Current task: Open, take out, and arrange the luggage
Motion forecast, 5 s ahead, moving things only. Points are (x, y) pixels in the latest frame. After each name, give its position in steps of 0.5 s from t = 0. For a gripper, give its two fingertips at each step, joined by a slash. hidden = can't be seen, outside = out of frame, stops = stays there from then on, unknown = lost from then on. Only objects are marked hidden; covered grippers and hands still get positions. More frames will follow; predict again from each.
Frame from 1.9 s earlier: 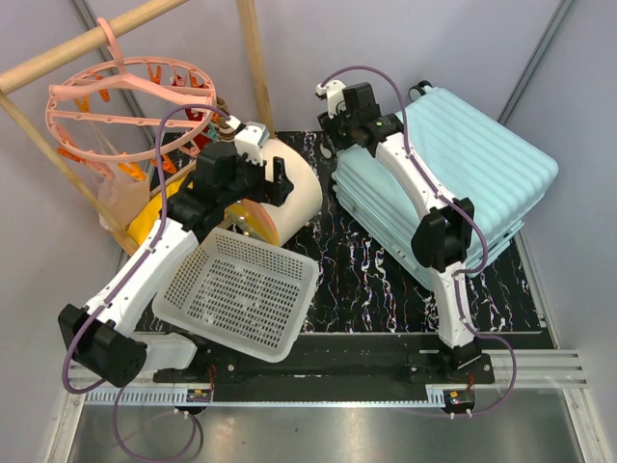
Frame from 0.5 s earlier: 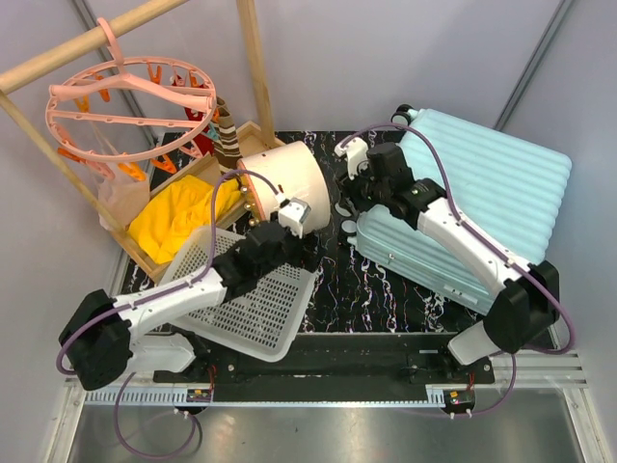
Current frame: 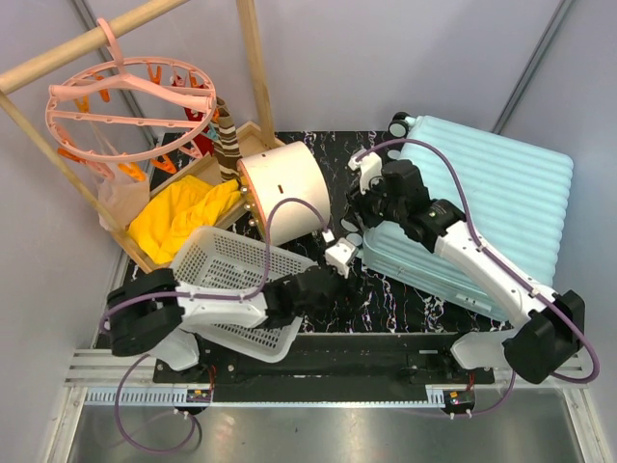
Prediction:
robot's left gripper: (348, 267)/(372, 284) (385, 264)/(411, 278) (393, 274)/(415, 285) (396, 270)/(401, 272) (389, 273)/(390, 273) (398, 273)/(413, 282) (401, 271)/(410, 276) (406, 273)/(407, 274) (390, 271)/(390, 271) (368, 263)/(368, 263) (361, 258)/(361, 258)
robot's right gripper: (348, 214)/(360, 205) (372, 206)/(401, 198) (386, 205)/(417, 200) (384, 209)/(415, 204) (381, 213)/(411, 208) (381, 213)/(411, 208) (381, 215)/(411, 210) (381, 217)/(411, 212) (382, 218)/(411, 213) (367, 224)/(394, 213) (349, 214)/(372, 195)

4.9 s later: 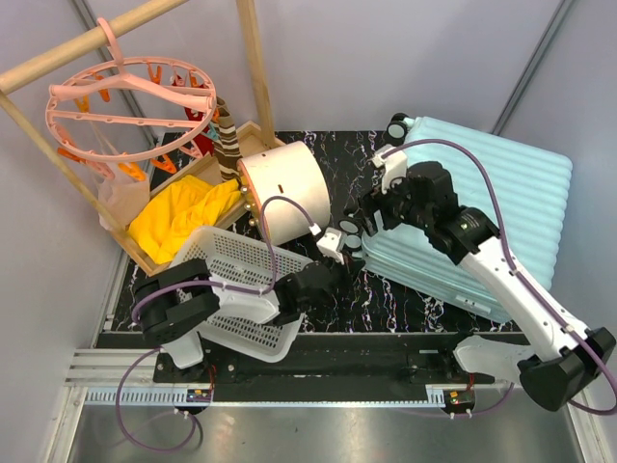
mint green suitcase: (465, 219) (464, 219) (462, 219) (460, 221) (462, 228) (469, 234) stops
robot's left gripper: (363, 259)/(363, 259) (359, 258)/(359, 258) (356, 258)/(356, 258) (352, 260)/(352, 260) (353, 268)/(353, 268) (361, 265)/(361, 265) (364, 251)/(364, 251) (365, 239)/(365, 239) (362, 241)/(362, 241) stops
robot's right gripper: (355, 217)/(379, 199) (338, 223)/(358, 202) (328, 232)/(344, 211) (333, 224)/(343, 210) (339, 243)/(348, 229) (345, 258)/(353, 242) (355, 256)/(355, 256) (358, 266)/(363, 260) (348, 262)/(368, 238) (334, 278)/(349, 249) (341, 272)/(349, 254)

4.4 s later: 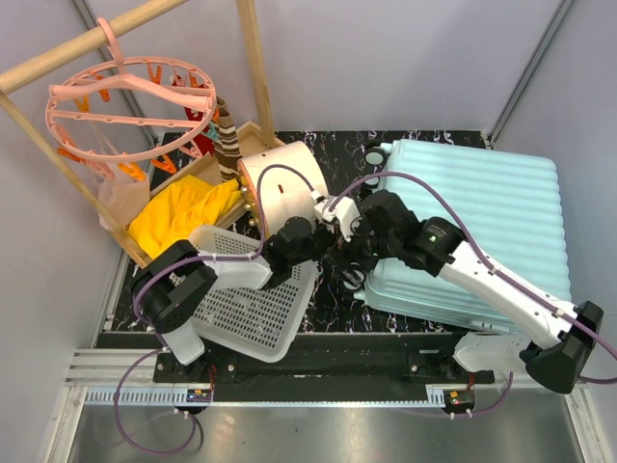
mint green suitcase: (468, 236) (468, 236) (468, 236) (468, 236) (470, 237) (472, 238) (472, 238) (473, 239) (475, 240) (478, 242) (479, 244)
orange organizer drawer: (260, 193) (260, 193) (260, 193) (260, 193) (260, 193) (260, 193) (260, 193) (260, 193) (258, 193) (242, 198) (251, 194)
robot's left gripper: (360, 242)/(360, 242) (360, 241)/(360, 241) (367, 227)/(367, 227) (376, 216)/(376, 216) (376, 216)/(376, 216) (376, 212)/(376, 212) (376, 199)/(376, 199) (376, 190)/(376, 190) (349, 165)/(366, 169) (338, 154)/(362, 161) (364, 140)/(385, 154)
robot's right gripper: (335, 274)/(351, 246) (341, 275)/(350, 255) (342, 279)/(350, 260) (341, 280)/(349, 261) (343, 279)/(352, 259) (346, 280)/(356, 261) (345, 280)/(355, 261) (345, 278)/(355, 259) (348, 280)/(359, 262) (354, 283)/(366, 265) (359, 259)/(359, 259)

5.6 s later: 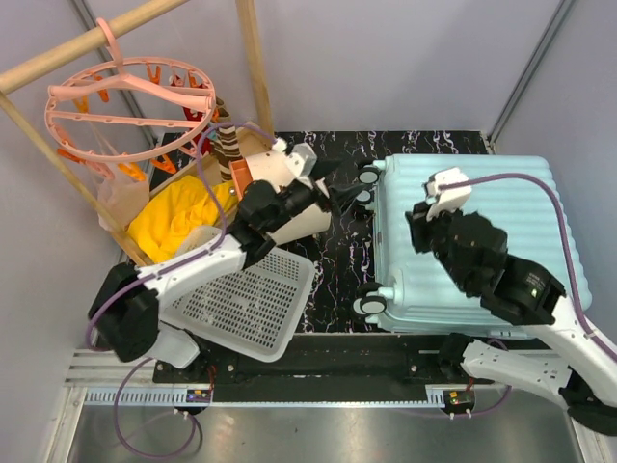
mint green suitcase: (479, 244) (479, 244) (479, 244) (479, 244) (477, 238) (473, 232) (467, 229) (461, 230) (453, 229) (440, 220) (433, 211)
robot's left gripper: (344, 163)/(366, 184) (370, 261)/(377, 297) (377, 280)/(380, 317) (386, 294)/(389, 311) (390, 269)/(395, 283) (386, 241)/(391, 253) (377, 230)/(383, 241) (363, 250)/(368, 264) (361, 253)/(367, 269) (353, 254)/(360, 270) (349, 248)/(358, 263)
robot's right gripper: (404, 211)/(412, 209) (403, 189)/(434, 186) (402, 188)/(436, 183) (409, 192)/(442, 186) (419, 199)/(453, 183) (413, 207)/(446, 191) (412, 210)/(445, 199) (441, 233)/(474, 239) (442, 275)/(471, 290) (438, 271)/(467, 288) (431, 232)/(459, 250)

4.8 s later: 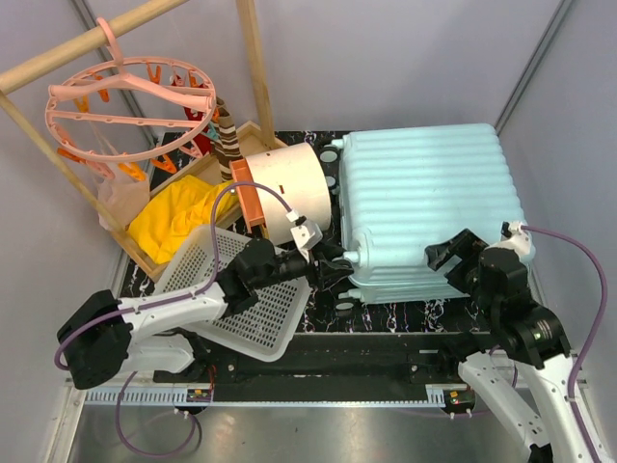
mint green suitcase: (431, 214) (438, 205) (442, 199) stops
orange organizer drawer: (251, 194) (251, 194) (251, 194) (251, 194) (251, 194) (251, 194) (251, 194) (251, 194) (260, 193) (265, 193) (265, 193)
robot's left gripper: (344, 251)/(353, 267) (379, 252)/(387, 266) (395, 262)/(402, 276) (406, 261)/(414, 274) (375, 217)/(398, 252) (298, 203)/(329, 223) (255, 185)/(288, 196) (210, 188)/(244, 187) (250, 197)/(273, 196) (249, 200)/(273, 201) (248, 197)/(276, 206)
robot's right gripper: (429, 247)/(456, 265) (447, 213)/(479, 232) (455, 201)/(488, 220) (451, 205)/(487, 222) (423, 219)/(455, 229) (402, 255)/(428, 269) (380, 266)/(406, 282) (370, 257)/(396, 275) (370, 254)/(394, 272) (379, 252)/(397, 266) (424, 239)/(424, 239)

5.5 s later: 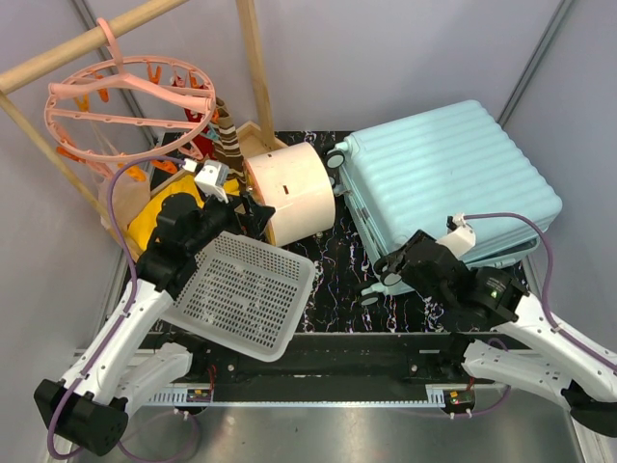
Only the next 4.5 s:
mint green suitcase: (445, 198) (445, 198) (445, 198) (450, 201) (454, 203) stops
robot's left gripper: (245, 199)/(274, 208) (244, 201)/(274, 209) (246, 201)/(275, 210) (245, 201)/(275, 210) (256, 204)/(285, 218) (330, 231)/(353, 257) (359, 223)/(381, 244) (344, 207)/(370, 227) (337, 213)/(364, 233) (324, 208)/(351, 228)
robot's right gripper: (388, 256)/(406, 268) (382, 260)/(410, 282) (375, 256)/(399, 277) (397, 253)/(410, 268) (428, 266)/(439, 280) (438, 260)/(448, 271) (484, 253)/(484, 253) (418, 259)/(448, 276) (408, 280)/(435, 301) (415, 274)/(433, 292)

